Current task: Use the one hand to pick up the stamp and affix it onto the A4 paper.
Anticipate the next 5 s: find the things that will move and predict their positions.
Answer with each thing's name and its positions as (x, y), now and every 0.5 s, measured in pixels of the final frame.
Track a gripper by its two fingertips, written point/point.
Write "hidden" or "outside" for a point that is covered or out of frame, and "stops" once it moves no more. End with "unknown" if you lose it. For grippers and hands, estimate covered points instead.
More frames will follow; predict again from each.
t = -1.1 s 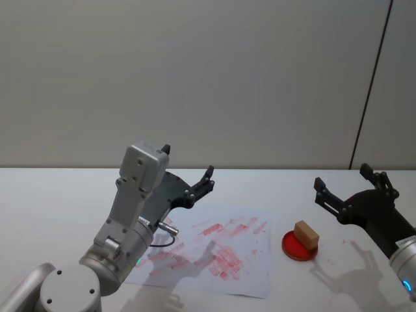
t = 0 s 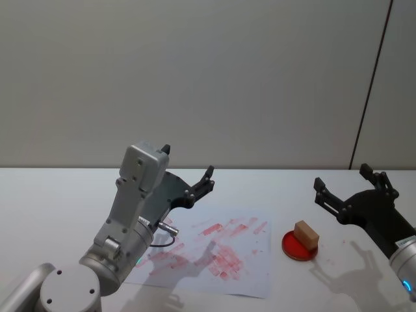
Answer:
wooden block stamp: (306, 235) (306, 235) (306, 235) (306, 235) (306, 235) (306, 235) (306, 235) (302, 235) (294, 218) (262, 194) (244, 219)
robot's right gripper: (319, 183)/(362, 169) (327, 192)/(369, 178) (335, 215)/(376, 199) (319, 236)/(357, 217) (302, 239)/(337, 220) (286, 238)/(320, 220) (286, 233)/(306, 222) (291, 230)/(299, 226) (282, 210)/(290, 205) (248, 188)/(256, 184) (231, 218)/(239, 213)

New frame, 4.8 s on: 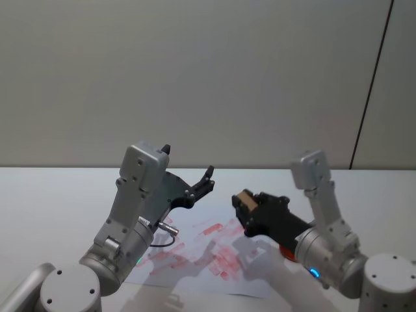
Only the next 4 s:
wooden block stamp: (248, 205) (238, 239) (236, 248) (238, 251) (239, 222) (273, 217) (307, 212) (304, 220) (304, 233)
robot's right gripper: (236, 202)/(243, 198) (227, 235)/(234, 230) (226, 247)/(233, 242) (228, 247)/(235, 243) (230, 212)/(238, 209) (275, 192)/(283, 189) (297, 206)/(305, 203) (294, 214)/(302, 211) (285, 219)/(300, 211)

